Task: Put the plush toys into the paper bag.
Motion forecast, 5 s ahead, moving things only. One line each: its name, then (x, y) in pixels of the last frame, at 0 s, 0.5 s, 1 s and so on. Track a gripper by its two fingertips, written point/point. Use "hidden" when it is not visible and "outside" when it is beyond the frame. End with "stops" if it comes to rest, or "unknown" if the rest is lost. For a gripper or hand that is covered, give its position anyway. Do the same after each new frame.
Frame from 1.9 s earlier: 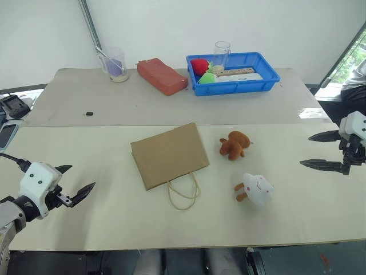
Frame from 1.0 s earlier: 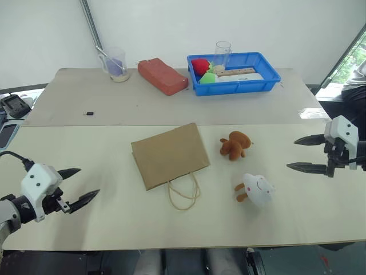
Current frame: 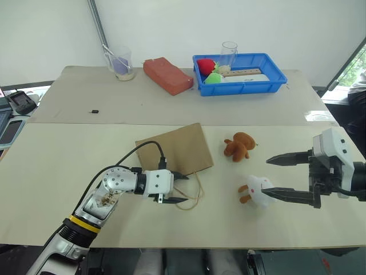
brown paper bag: (174, 156) (174, 156) (180, 150) (181, 144) (179, 136) (177, 127) (180, 135) (182, 137) (182, 137) stops
brown plush bear: (240, 146) (240, 146) (240, 146) (239, 146) (237, 146) (236, 146) (238, 146) (237, 145) (237, 144) (222, 144) (203, 143)
left gripper: (189, 178)/(188, 199) (190, 179)/(190, 181) (197, 154)/(197, 156) (200, 127)/(200, 130) (196, 91)/(197, 93) (192, 54)/(193, 57) (200, 102)/(200, 104) (204, 116)/(205, 119) (203, 117)/(204, 119) (205, 115)/(205, 117) (207, 113)/(208, 115)
right gripper: (266, 162)/(261, 191) (252, 162)/(246, 191) (208, 163)/(206, 172) (188, 162)/(187, 164) (187, 159)/(186, 162) (185, 157)/(184, 160) (208, 149)/(196, 161) (236, 141)/(223, 162) (235, 143)/(229, 154) (218, 142)/(215, 149) (199, 141)/(197, 146)

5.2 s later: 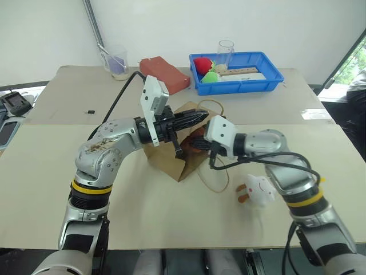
brown paper bag: (183, 141) (184, 140) (186, 141) (186, 141) (186, 141) (186, 141) (186, 142) (186, 142) (185, 142) (186, 137) (188, 133)
brown plush bear: (196, 142) (190, 147) (188, 148) (188, 149) (187, 150) (186, 150) (184, 151) (183, 151) (182, 151) hidden hidden
white plush cloud: (257, 190) (259, 191) (260, 191) (258, 190) (236, 173) (207, 154) (195, 147) (195, 148) (194, 147) (196, 138) (199, 129)
left gripper: (208, 112)/(209, 114) (209, 113)/(210, 116) (208, 118)/(209, 120) (205, 118)/(206, 120) (207, 119)/(208, 121) (209, 120)/(210, 122) (210, 120)/(210, 122) (209, 119)/(209, 121) (206, 116)/(207, 119) (206, 111)/(206, 113) (205, 103)/(205, 105)
right gripper: (192, 141)/(190, 144) (194, 128)/(186, 144) (256, 160)/(250, 186) (261, 177)/(255, 191) (237, 164)/(231, 172) (206, 145)/(201, 152) (205, 142)/(196, 157) (225, 166)/(216, 191) (208, 181)/(203, 198) (219, 166)/(216, 174) (230, 142)/(230, 145)

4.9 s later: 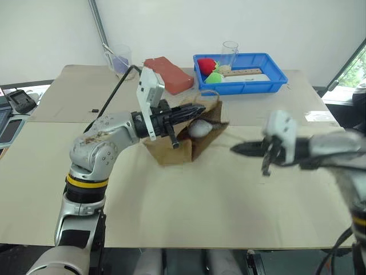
brown paper bag: (186, 132) (197, 136) (195, 133) (194, 132) (193, 131) (193, 131) (196, 133) (198, 135) (202, 139) (206, 152) (210, 164)
left gripper: (205, 106)/(205, 108) (204, 90)/(204, 92) (200, 88)/(202, 94) (168, 91)/(182, 108) (149, 123)/(161, 136) (160, 128)/(172, 143) (168, 135)/(178, 153) (178, 134)/(188, 146) (186, 139)/(189, 140) (186, 147)/(187, 149) (186, 160)/(188, 162)
right gripper: (230, 148)/(230, 150) (230, 121)/(230, 124) (220, 117)/(218, 131) (231, 99)/(224, 128) (244, 104)/(233, 132) (236, 127)/(230, 159) (237, 132)/(234, 164) (238, 131)/(233, 163) (246, 133)/(240, 164) (275, 142)/(266, 174) (281, 151)/(271, 183)

